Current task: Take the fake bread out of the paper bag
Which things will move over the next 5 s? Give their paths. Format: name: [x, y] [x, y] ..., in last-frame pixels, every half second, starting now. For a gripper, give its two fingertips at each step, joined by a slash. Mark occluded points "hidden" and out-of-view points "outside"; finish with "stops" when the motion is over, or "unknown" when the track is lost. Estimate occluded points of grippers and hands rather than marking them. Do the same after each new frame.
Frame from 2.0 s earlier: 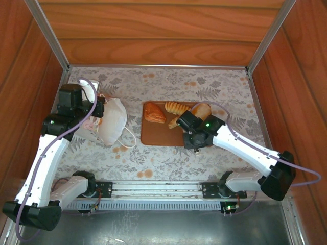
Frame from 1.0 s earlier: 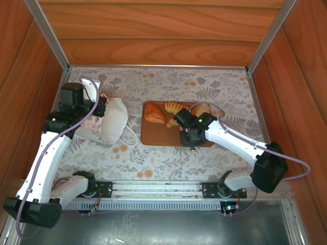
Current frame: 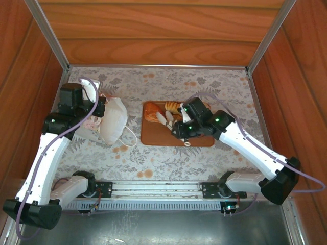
cream tongs: [174, 128] [145, 133] [131, 134] [125, 135] [119, 135] [114, 129] [111, 129] [108, 129] [112, 129] [119, 128] [124, 128]
straight croissant: hidden [97, 122] [97, 122] [98, 122] hidden hidden hidden hidden hidden hidden [113, 124]
robot's left gripper: [105, 98]/[105, 98] [106, 99]/[106, 99] [105, 99]/[105, 99] [104, 101]/[105, 101] [107, 103]/[107, 103] [110, 104]/[110, 104] [111, 106]/[111, 106] [111, 107]/[111, 107] stops
robot's right gripper: [172, 133]/[178, 133] [146, 137]/[151, 137] [133, 140]/[137, 139] [129, 142]/[133, 140] [119, 142]/[124, 139] [114, 131]/[120, 133] [110, 133]/[116, 136] [105, 132]/[111, 136] [109, 133]/[113, 135] [126, 132]/[130, 133] [122, 132]/[129, 134]

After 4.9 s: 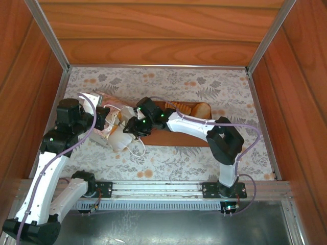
cream tongs: [124, 128] [122, 129] [120, 130] [118, 130] [118, 130] [123, 130] [122, 130] [122, 130] [130, 131] [142, 132] [160, 135]
straight croissant: [113, 124] [111, 123] [109, 123] [108, 122] [107, 122] [111, 123] [112, 122] [111, 122] [118, 123] [129, 121] [149, 125]
robot's left gripper: [109, 109]/[110, 109] [109, 108]/[109, 108] [109, 107]/[110, 107] [109, 104]/[109, 104] [107, 104]/[107, 104] [107, 103]/[107, 103] [109, 103]/[109, 103] [109, 102]/[109, 102] [105, 101]/[105, 101] [102, 100]/[102, 100] [100, 100]/[100, 100]
robot's right gripper: [124, 132]/[130, 134] [121, 135]/[127, 137] [119, 136]/[125, 138] [117, 134]/[123, 137] [117, 134]/[121, 136] [124, 134]/[129, 135] [120, 134]/[128, 136] [120, 134]/[125, 136] [125, 132]/[129, 132] [142, 137]/[146, 138] [162, 141]/[166, 142]

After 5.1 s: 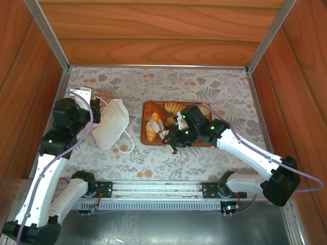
cream tongs: [163, 136] [162, 137] [165, 136] [167, 135] [167, 134] [168, 133] [169, 134] [170, 135] [171, 135] [167, 135] [168, 131]
straight croissant: [153, 127] [152, 131] [153, 132] [153, 133] [154, 132] [155, 132] [156, 132] [157, 132] [156, 133] [152, 133] [151, 132]
robot's right gripper: [163, 143]/[166, 144] [162, 143]/[166, 144] [167, 141]/[171, 141] [168, 140]/[173, 139] [168, 138]/[174, 136] [171, 138]/[177, 136] [173, 137]/[180, 136] [172, 139]/[178, 138] [173, 140]/[179, 138] [170, 139]/[175, 137] [170, 135]/[177, 132]

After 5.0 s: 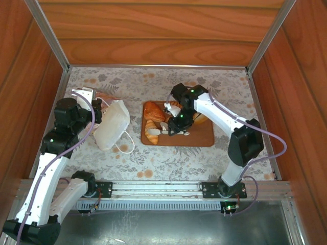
cream tongs: [168, 131] [166, 124] [143, 129] [128, 136] [121, 131] [115, 127] [111, 126] [108, 124] [106, 121] [105, 122] [109, 122]
robot's left gripper: [101, 100]/[101, 100] [101, 100]/[102, 100] [105, 101]/[105, 101] [100, 108]/[100, 108] [103, 104]/[103, 104] [107, 101]/[107, 102] [109, 100]/[109, 100] [112, 101]/[112, 101] stops
robot's right gripper: [170, 135]/[177, 132] [167, 130]/[173, 128] [145, 135]/[149, 134] [130, 142]/[136, 142] [117, 140]/[122, 140] [114, 131]/[120, 132] [110, 130]/[116, 132] [107, 127]/[113, 130] [103, 125]/[110, 128] [103, 126]/[109, 129] [107, 128]/[111, 129]

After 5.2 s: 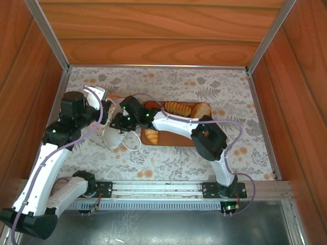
cream tongs: [111, 122] [119, 126] [126, 129] [133, 133] [140, 139] [158, 143] [192, 148] [210, 147] [207, 146] [204, 145] [202, 144]
yellow bread roll: hidden hidden hidden [121, 123] [123, 127] [139, 128] [181, 129] [209, 131] [207, 134] hidden hidden
robot's right gripper: [111, 126]/[115, 127] [119, 132]/[125, 132] [129, 135]/[134, 134] [134, 138]/[139, 136] [139, 145]/[145, 142] [159, 150]/[164, 147] [193, 152]/[199, 152] [207, 152]/[213, 154] [203, 151]/[210, 153] [198, 149]/[204, 152] [197, 147]/[203, 150]

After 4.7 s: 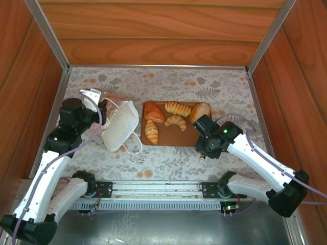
cream tongs: [202, 144] [202, 144] [202, 143] [201, 143] [202, 134] [186, 121] [158, 123] [129, 138] [120, 137] [115, 136] [108, 121]
robot's left gripper: [107, 101]/[107, 101] [108, 101]/[108, 101] [108, 100]/[108, 100] [108, 100]/[108, 100] [108, 100]/[108, 100] [106, 99]/[106, 99] [102, 99]/[102, 99] stops
robot's right gripper: [200, 149]/[206, 152] [196, 146]/[203, 150] [196, 147]/[203, 150] [197, 146]/[204, 150] [198, 137]/[206, 140] [183, 124]/[189, 127] [158, 129]/[164, 129] [131, 145]/[136, 141] [120, 144]/[125, 140] [116, 142]/[121, 139] [107, 125]/[112, 127]

